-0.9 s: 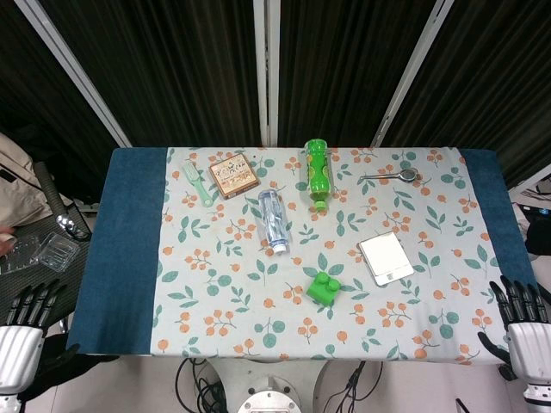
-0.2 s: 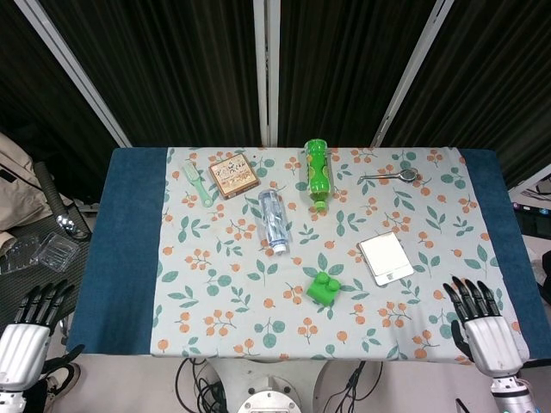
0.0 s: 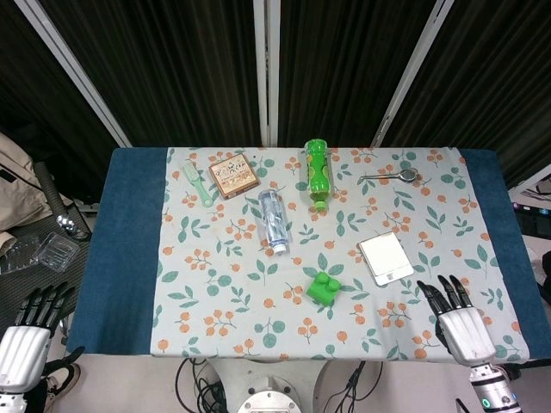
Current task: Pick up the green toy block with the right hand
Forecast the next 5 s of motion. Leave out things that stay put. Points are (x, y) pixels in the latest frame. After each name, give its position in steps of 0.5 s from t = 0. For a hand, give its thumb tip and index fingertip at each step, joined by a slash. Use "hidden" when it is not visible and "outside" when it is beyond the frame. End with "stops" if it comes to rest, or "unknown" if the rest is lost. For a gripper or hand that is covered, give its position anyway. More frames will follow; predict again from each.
green toy block: (324, 289) (324, 289) (324, 289) (324, 289) (324, 289) (324, 289) (324, 289) (323, 288) (345, 270) (380, 249) (389, 251)
left robot hand: (84, 348)/(75, 287) (83, 348)/(75, 287) (83, 348)/(74, 288) (83, 348)/(74, 288) (83, 348)/(74, 288) (83, 348)/(74, 288) (77, 349)/(66, 289) (73, 350)/(59, 290) (71, 351)/(58, 290) (74, 350)/(61, 290) (76, 348)/(64, 289)
right robot hand: (438, 320)/(418, 281) (403, 307)/(381, 274) (393, 308)/(371, 274) (392, 307)/(371, 274) (391, 307)/(369, 275) (379, 296)/(356, 266) (340, 292)/(319, 263) (318, 291)/(300, 266) (345, 277)/(332, 253) (381, 258)/(373, 231) (389, 260)/(383, 233)

